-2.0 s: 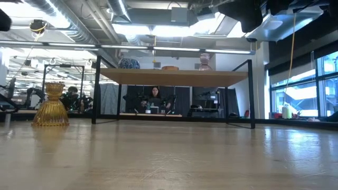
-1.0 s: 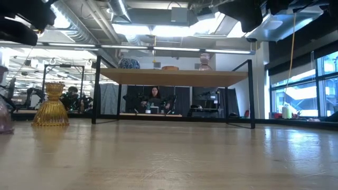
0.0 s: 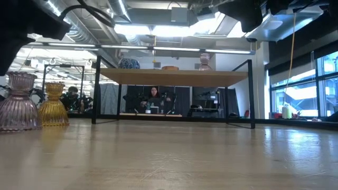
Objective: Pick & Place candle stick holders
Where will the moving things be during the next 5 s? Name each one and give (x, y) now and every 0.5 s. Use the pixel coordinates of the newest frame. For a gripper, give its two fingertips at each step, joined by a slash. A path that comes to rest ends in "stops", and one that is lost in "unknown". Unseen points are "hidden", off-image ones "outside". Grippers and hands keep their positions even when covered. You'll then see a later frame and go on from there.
pink ribbed glass candlestick holder: (19, 103) (46, 104) (75, 105) (112, 106) (122, 107) (123, 107) (123, 107) (123, 107) (123, 107) (123, 107) (127, 107)
robot's left gripper: outside (22, 93)/(22, 93) (61, 98)/(61, 98) (103, 96)/(103, 96) (104, 82)/(104, 82) (90, 12)/(90, 12) (67, 5)/(67, 5) (99, 42)/(98, 41) (103, 67)/(96, 61) (114, 87)/(107, 82) (127, 104)/(120, 102)
robot's right gripper: outside/(219, 10) outside/(219, 10) outside/(219, 10) outside/(219, 10) outside/(220, 16) outside/(220, 15) outside/(218, 16) outside/(219, 20) stops

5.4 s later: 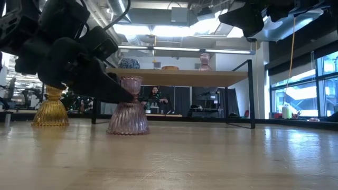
pink ribbed glass candlestick holder: (129, 107) (130, 107) (135, 107) (135, 107) (134, 105) (133, 104) (128, 88) (123, 59) (124, 36) (129, 19) (133, 20)
robot's left gripper: (139, 103)/(133, 100) (149, 104)/(145, 102) (156, 107)/(153, 105) (158, 102)/(155, 100) (158, 101)/(156, 99) (157, 99)/(155, 97) (157, 82)/(153, 77) (151, 47)/(146, 40) (145, 22)/(142, 16) (144, 9)/(143, 4) (148, 12)/(148, 9)
robot's right gripper: outside/(219, 20) outside/(219, 20) outside/(220, 21) (236, 0)/(220, 22) (236, 1)/(220, 22) (236, 2)/(220, 23) (236, 2)/(220, 23) (236, 3)/(220, 24) (236, 3)/(220, 24) (222, 17)/(210, 35) (227, 3)/(210, 26)

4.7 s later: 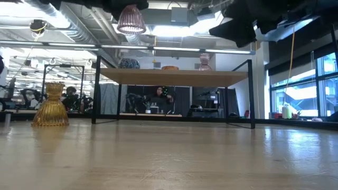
pink ribbed glass candlestick holder: (132, 13) (134, 24) (135, 41) (136, 52) (134, 57) (134, 62) stops
robot's left gripper: (147, 5)/(146, 1) (146, 20)/(146, 17) (149, 37)/(149, 34) (146, 48)/(147, 46) (146, 55)/(147, 52) (148, 63)/(149, 60) (146, 66)/(147, 63) (139, 61)/(140, 59) (138, 59)/(138, 57) (136, 63)/(137, 61) (137, 61)/(138, 58)
robot's right gripper: (221, 15)/(209, 34) (227, 3)/(210, 26) (227, 3)/(210, 26) (230, 7)/(212, 29) (230, 6)/(212, 28) (232, 5)/(213, 28) (238, 1)/(216, 26) stops

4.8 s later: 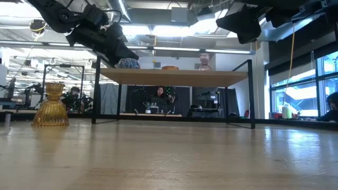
robot's left gripper: (137, 61)/(138, 58) (138, 60)/(138, 57) (138, 58)/(139, 55) (138, 58)/(139, 55) (138, 58)/(139, 55) (138, 59)/(140, 52) (132, 42)/(135, 36) (122, 13)/outside (103, 1)/outside (100, 20)/outside (92, 29)/(78, 7)
robot's right gripper: outside/(217, 25) outside/(217, 25) outside/(217, 25) (237, 1)/(216, 26) (237, 1)/(216, 26) (237, 2)/(216, 26) (237, 3)/(216, 27) (237, 0)/(216, 26) outside/(215, 23) outside/(213, 18) outside/(204, 27)

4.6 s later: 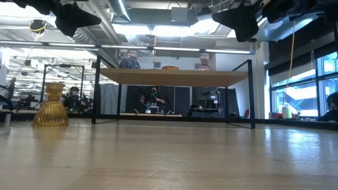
blue and white floral ceramic candle holder: hidden hidden hidden hidden hidden hidden (7, 141) (15, 143) (17, 144) (112, 145) (153, 146)
robot's left gripper: (100, 20)/outside (89, 29)/(74, 5) outside outside outside outside outside outside outside (49, 143)/(17, 141) (40, 94)/(31, 89)
robot's right gripper: outside/(213, 19) (218, 8)/(202, 37) (203, 2)/(189, 32) (206, 16)/(193, 46) (206, 18)/(193, 46) (206, 19)/(193, 47) (219, 61)/(206, 81) (241, 60)/(219, 86) (244, 47)/(222, 76) (244, 78)/(228, 95) (268, 84)/(247, 106)

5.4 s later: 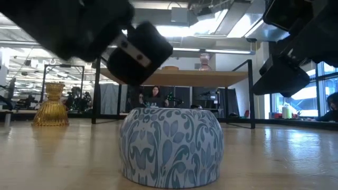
blue and white floral ceramic candle holder: (171, 147) (185, 144) (200, 141) (221, 139) (242, 137) (245, 137) (245, 138) (246, 140) (242, 140) (234, 138) (235, 138)
robot's left gripper: (61, 45)/(61, 45) (11, 61)/(11, 61) (127, 134)/(126, 134) (173, 152)/(173, 152) (219, 109)/(219, 109) (213, 79)/(213, 79) (210, 22)/(210, 22) outside outside outside outside
robot's right gripper: (282, 60)/(253, 94) (270, 89)/(248, 111) (257, 77)/(240, 103) (294, 65)/(259, 101) (319, 134)/(278, 149) (299, 142)/(264, 150) (274, 109)/(234, 117) (257, 125)/(225, 117) (216, 140)/(204, 131) (186, 167)/(182, 149) (192, 183)/(186, 158)

